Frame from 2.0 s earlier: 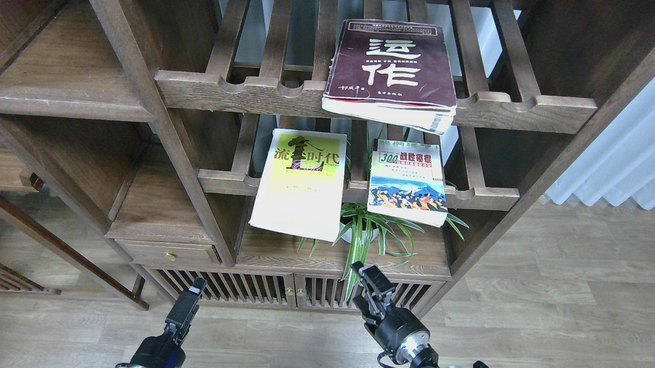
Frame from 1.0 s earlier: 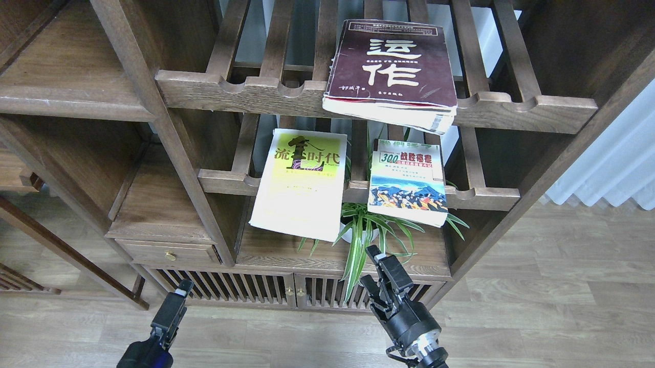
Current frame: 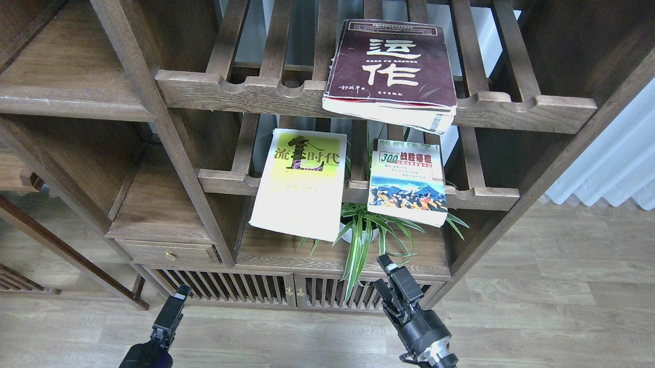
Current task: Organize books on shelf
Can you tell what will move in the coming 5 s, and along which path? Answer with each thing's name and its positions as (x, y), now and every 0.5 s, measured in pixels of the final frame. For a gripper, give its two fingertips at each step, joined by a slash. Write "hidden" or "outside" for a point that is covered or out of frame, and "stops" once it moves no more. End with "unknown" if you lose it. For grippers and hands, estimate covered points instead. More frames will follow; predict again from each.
book with colorful mountain cover: (407, 181) (407, 181) (407, 181) (407, 181) (408, 180) (411, 187) (446, 244) (405, 278) (363, 312) (312, 346) (298, 355)
left gripper: (185, 286)/(181, 293) (168, 290)/(165, 297) (151, 295)/(148, 302) (137, 298)/(134, 306) (137, 302)/(134, 309) (143, 305)/(140, 312) (147, 304)/(144, 311) (183, 310)/(180, 318) (219, 317)/(216, 326) (255, 322)/(254, 334) (274, 331)/(272, 338)
right gripper: (383, 258)/(379, 283) (388, 238)/(383, 264) (396, 211)/(390, 238) (402, 190)/(395, 217) (405, 198)/(401, 216) (408, 210)/(406, 221) (440, 277)/(437, 288) (404, 307)/(402, 317) (367, 336)/(366, 345) (339, 363)/(338, 367) outside

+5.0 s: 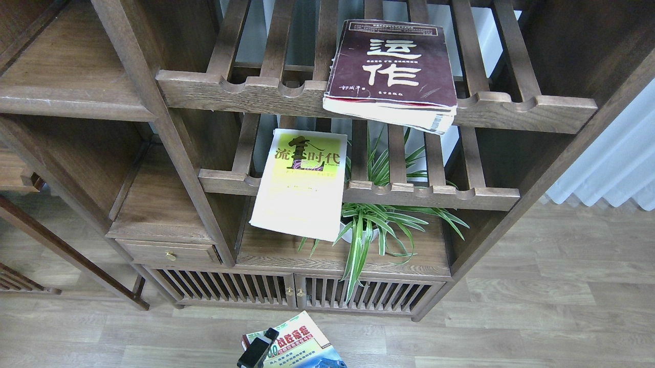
book with colorful mountain cover: (298, 356) (249, 345) (201, 335) (141, 312) (46, 230) (4, 166) (2, 82) (0, 67) hidden hidden hidden
left gripper: (274, 331)/(272, 338) (224, 323)/(222, 331) (173, 315)/(172, 324) (119, 296)/(117, 306) outside outside outside outside outside outside outside
right gripper: outside outside (308, 362)/(334, 367) (314, 364)/(323, 367) outside (327, 365)/(342, 367) (330, 364)/(347, 367) outside outside outside outside

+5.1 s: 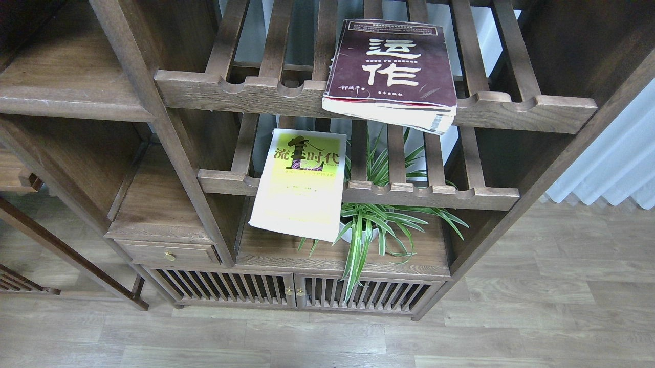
book with colorful mountain cover: hidden hidden hidden hidden hidden hidden hidden (79, 36) (56, 33) (62, 32) (62, 32)
right gripper: outside (331, 366)/(349, 367) (329, 361)/(351, 367) (329, 362)/(351, 367) (329, 361)/(351, 367) (329, 360)/(351, 366) (332, 356)/(355, 363) (335, 354)/(356, 362) (337, 351)/(351, 367) (342, 346)/(353, 367) (351, 344)/(359, 367)

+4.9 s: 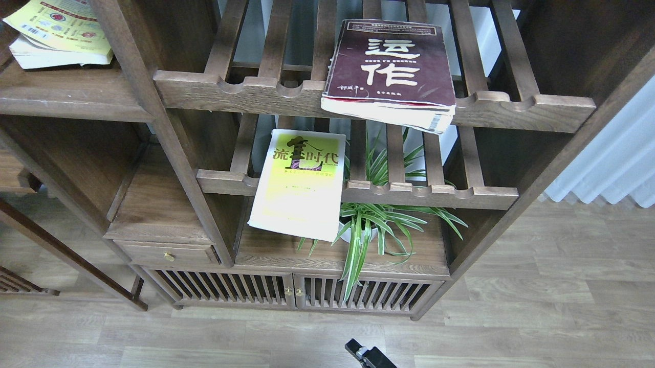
left gripper: outside (54, 102)/(28, 106) (72, 165)/(48, 177) (77, 200)/(53, 215) (76, 205)/(52, 221) (76, 209)/(53, 225) (77, 211)/(53, 228) (76, 214)/(52, 231) stops
right gripper: (350, 343)/(358, 367) (357, 343)/(363, 367) (399, 324)/(401, 350) (452, 274)/(451, 297) (433, 236)/(429, 258) (405, 207)/(395, 228) (401, 170)/(384, 189) (389, 140)/(372, 162) (377, 110)/(361, 135) (377, 96)/(360, 125) (387, 86)/(377, 124)

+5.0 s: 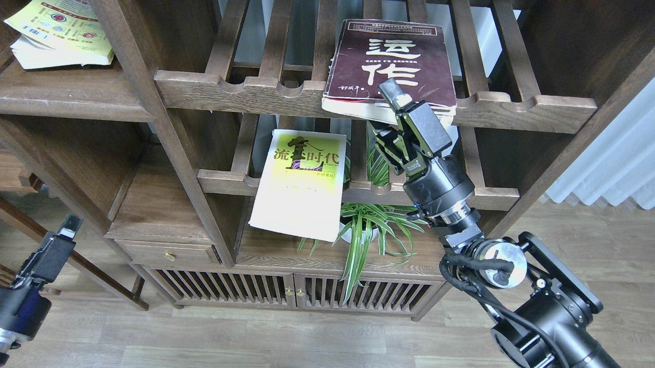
thick maroon book: (391, 74) (391, 74) (397, 73) (405, 72) (464, 89) (513, 148) (496, 216) (497, 238) (493, 266) (475, 311) (428, 305)
left gripper: (75, 217)/(51, 234) (75, 217)/(51, 234) (75, 217)/(51, 235) (75, 218)/(51, 235) (74, 219)/(51, 235) (75, 219)/(52, 236) (81, 223)/(58, 240) (93, 226)/(71, 244) (103, 229)/(83, 248) (109, 231)/(86, 248) (141, 252)/(129, 270)
right gripper: (387, 86)/(377, 124) (387, 88)/(377, 124) (396, 89)/(390, 121) (407, 91)/(406, 120) (461, 121)/(455, 149) (479, 203)/(476, 230) (477, 256)/(476, 280) (479, 278)/(479, 300) (477, 306)/(479, 326) (471, 319)/(473, 337) (427, 321)/(430, 339)

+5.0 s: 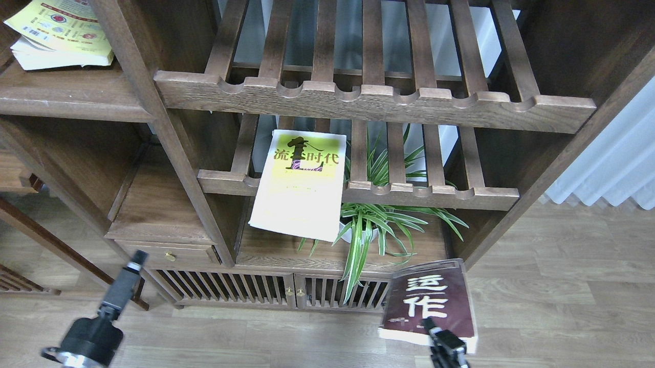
thick maroon book: (428, 305) (354, 315) (304, 321) (303, 322) (303, 322) (301, 320) (301, 320) (301, 320) (282, 322) (250, 321) (218, 321)
left gripper: (141, 252)/(129, 270) (189, 286)/(184, 309) (217, 311)/(214, 338) (233, 302)/(230, 328) (254, 305)/(249, 332) (258, 303)/(253, 328) (259, 304)/(255, 323) (259, 307)/(257, 318) (240, 311)/(238, 320) (208, 315)/(206, 323) (176, 318)/(174, 326)
right gripper: (427, 321)/(430, 339) (356, 333)/(360, 351) (307, 343)/(314, 360) (305, 343)/(312, 361) (305, 343)/(312, 361) (303, 343)/(311, 361) (303, 344)/(310, 361) (304, 344)/(310, 363) (308, 350)/(316, 367) (313, 356)/(327, 367) (318, 362)/(337, 367)

